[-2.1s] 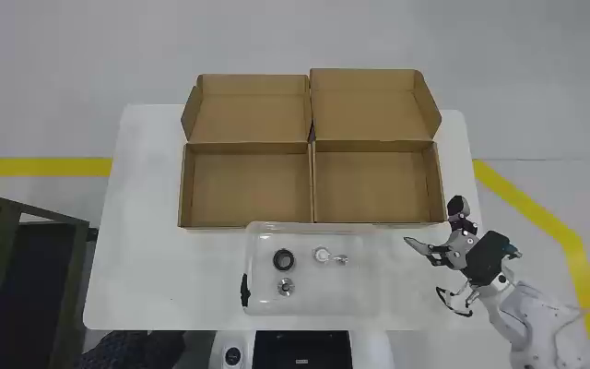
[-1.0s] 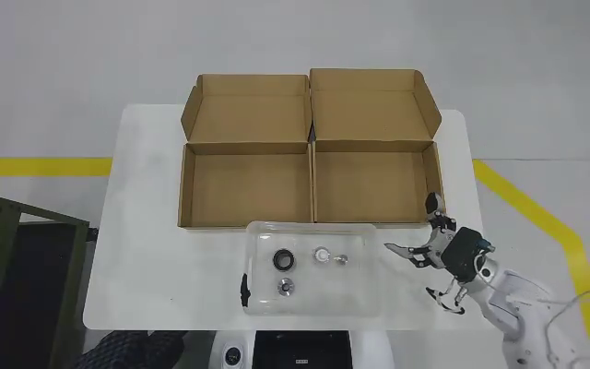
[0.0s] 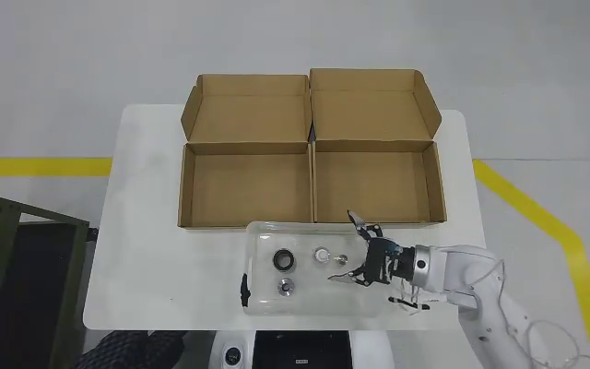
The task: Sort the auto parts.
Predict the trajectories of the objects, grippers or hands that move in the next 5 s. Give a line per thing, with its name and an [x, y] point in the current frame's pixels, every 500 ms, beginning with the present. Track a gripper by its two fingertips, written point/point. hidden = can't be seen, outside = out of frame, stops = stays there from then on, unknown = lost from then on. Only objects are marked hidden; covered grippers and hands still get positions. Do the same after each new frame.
white spray bottle: [322, 256] [322, 256] [322, 256] [322, 256] [321, 256] [321, 256] [336, 241] [372, 206] [382, 194] [369, 183] [357, 175]
robot's right gripper: [329, 283]/[343, 216] [312, 300]/[319, 233] [313, 299]/[319, 234] [312, 285]/[317, 239] [311, 267]/[313, 248] [309, 267]/[312, 247] [327, 250]/[331, 229] [364, 213]/[368, 194] [373, 198]/[378, 180] [357, 189]/[365, 173] [344, 179]/[354, 165]

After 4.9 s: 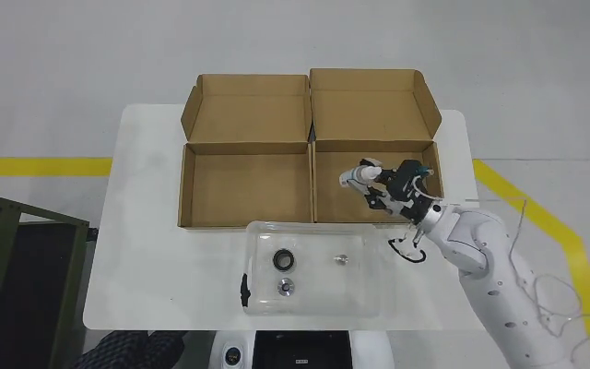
white spray bottle: [360, 175] [346, 174] [340, 176] stops
robot's right gripper: [347, 180]/[358, 165] [332, 178]/[342, 164] [327, 179]/[335, 166] [324, 192]/[351, 152] [334, 215]/[365, 159] [327, 265]/[347, 199] [329, 293]/[339, 227] [334, 300]/[342, 237] [334, 289]/[341, 240] [334, 271]/[337, 251] [329, 263]/[330, 257]

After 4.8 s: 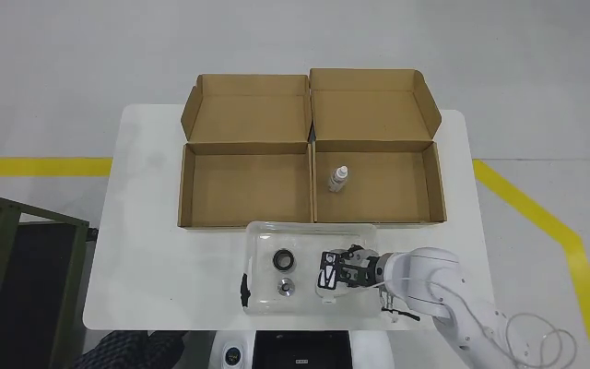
small yellowish bottle with silver cap: hidden [326, 256] [332, 246] [352, 226] [366, 210] [369, 198] [372, 191] [369, 187] [364, 185] [361, 185] [359, 185]
robot's right gripper: [332, 266]/[333, 259] [324, 263]/[325, 255] [323, 249]/[325, 241] [346, 229]/[348, 221] [369, 215]/[372, 206] [362, 201]/[365, 193] [365, 193]/[368, 187] [364, 185]/[367, 180] [358, 186]/[361, 181] [352, 187]/[355, 182] [350, 192]/[362, 171]

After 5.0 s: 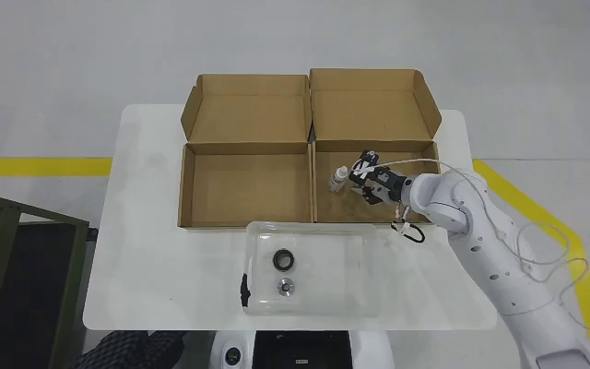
robot's right gripper: [350, 192]/[362, 171] [352, 199]/[365, 172] [324, 237]/[334, 203] [298, 259]/[306, 218] [289, 272]/[294, 231] [284, 278]/[288, 234] [282, 275]/[287, 230] [279, 274]/[284, 228] [273, 269]/[275, 243] [272, 270]/[274, 243] [279, 267]/[281, 237]

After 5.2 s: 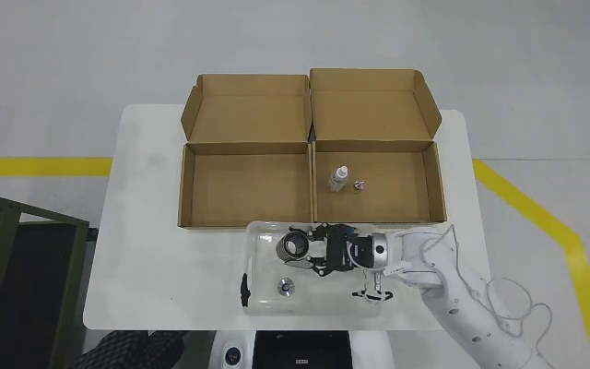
black cylindrical sleeve: [292, 247] [313, 232] [321, 221] [318, 207] [307, 191] [297, 176] [289, 167] [282, 164] stops
robot's right gripper: [286, 264]/[289, 233] [306, 248]/[310, 217] [316, 239]/[320, 208] [314, 227]/[320, 197] [296, 213]/[306, 185] [286, 190]/[297, 165] [278, 180]/[290, 157] [273, 174]/[284, 153] [272, 173]/[282, 153] [271, 177]/[283, 153] [265, 184]/[281, 147]

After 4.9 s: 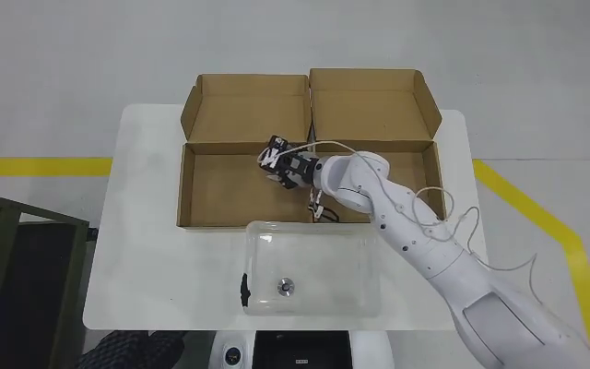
silver metal bushing: [286, 287] [286, 287] [286, 287] [286, 287] [286, 287] [286, 287] [286, 284] [286, 273] [287, 268] [299, 258] [311, 249]
robot's right gripper: [267, 181]/[282, 147] [257, 215]/[271, 164] [262, 273]/[272, 208] [275, 300]/[283, 236] [285, 306]/[290, 246] [286, 304]/[290, 247] [283, 299]/[287, 248] [282, 286]/[284, 256] [278, 281]/[279, 264] [278, 273]/[280, 255] [296, 259]/[300, 239]

